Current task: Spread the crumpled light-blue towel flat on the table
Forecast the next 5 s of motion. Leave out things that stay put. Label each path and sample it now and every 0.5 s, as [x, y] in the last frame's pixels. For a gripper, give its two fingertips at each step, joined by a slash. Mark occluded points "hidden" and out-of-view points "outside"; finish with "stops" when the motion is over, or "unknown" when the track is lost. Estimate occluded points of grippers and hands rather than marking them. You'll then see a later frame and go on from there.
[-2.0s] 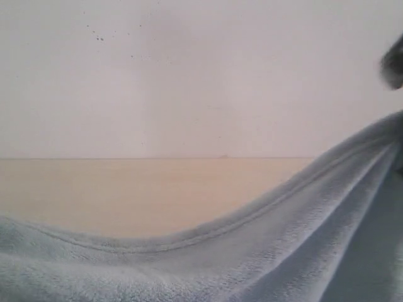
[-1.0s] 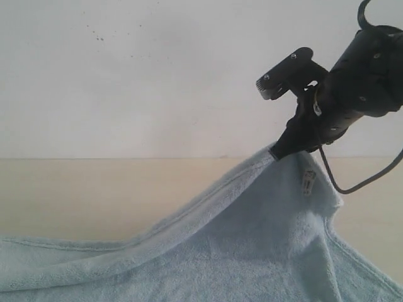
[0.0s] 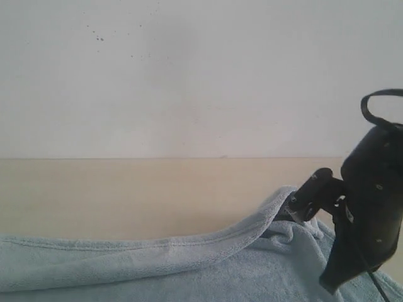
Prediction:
light-blue towel: [224, 267] [224, 267] [224, 267] [205, 274] [205, 274] [205, 274] [206, 273] [207, 273] [208, 273] [212, 271] [224, 266]
right gripper: [332, 282]/[356, 274] [348, 284]/[377, 279] outside outside [327, 244]/[354, 253] [317, 249]/[342, 259] [309, 246]/[330, 253] [310, 245]/[331, 250] [312, 239]/[328, 242] [316, 218]/[323, 219] [318, 185]/[326, 188]

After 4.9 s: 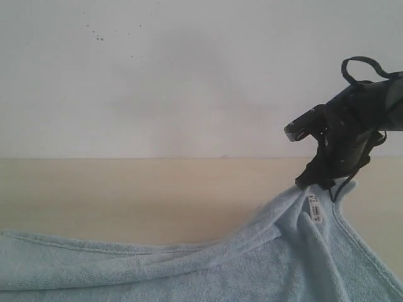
light-blue towel: [225, 266] [220, 267] [220, 267] [220, 267] [220, 267] [220, 267] [220, 267] [214, 265] [211, 264] stops
left gripper: outside outside outside [22, 230]/[1, 233] [30, 247]/[8, 259] [30, 246]/[4, 255] [30, 246]/[7, 255] [30, 235]/[25, 238] [30, 203]/[17, 213] [37, 169]/[17, 183] outside
right gripper: [321, 186]/[327, 187] [305, 185]/[321, 192] [307, 201]/[328, 211] [334, 261]/[357, 272] [339, 254]/[363, 262] [339, 252]/[363, 260] [338, 251]/[361, 259] [332, 258]/[354, 269] [346, 257]/[370, 265] [357, 270]/[389, 275] [364, 282]/[397, 288]

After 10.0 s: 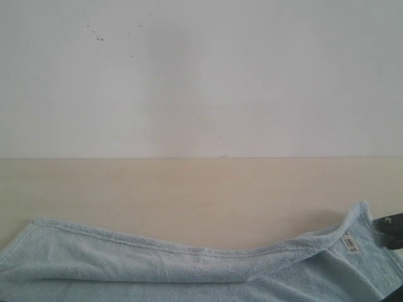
light-blue towel: [207, 269] [207, 269] [207, 269] [203, 272] [196, 277] stops
left gripper: outside outside outside outside outside outside [50, 208]/[26, 231] [61, 216]/[35, 234] [66, 224]/[42, 239] [66, 232]/[47, 244] [35, 219]/[9, 234]
right gripper: outside outside outside outside outside outside [356, 209]/[389, 224] [353, 195]/[384, 208] [351, 187]/[381, 200] stops

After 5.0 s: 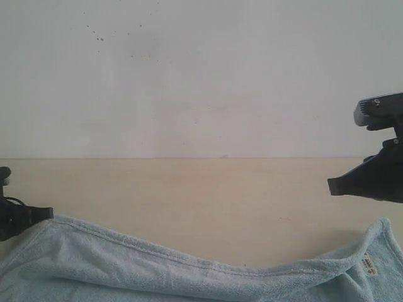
light-blue towel: [196, 277] [196, 277] [196, 277] [196, 277] [193, 261] [194, 257] [195, 256] [196, 256] [199, 254] stops
left gripper: [35, 219]/[9, 234] [58, 187]/[37, 200] [62, 213]/[43, 224] [64, 233]/[54, 240] [39, 218]/[34, 221] [23, 200]/[12, 208] [33, 172]/[14, 185] [27, 159]/[10, 172] [28, 160]/[11, 174] [28, 168]/[11, 184] [25, 173]/[8, 189]
right gripper: [352, 188]/[382, 200] [370, 204]/[398, 218] [372, 206]/[399, 221] [373, 211]/[400, 227] [373, 214]/[401, 229] [361, 214]/[388, 227] [348, 222]/[370, 232] [340, 225]/[350, 228] [353, 219]/[361, 223] [380, 215]/[392, 225] [375, 203]/[395, 219]

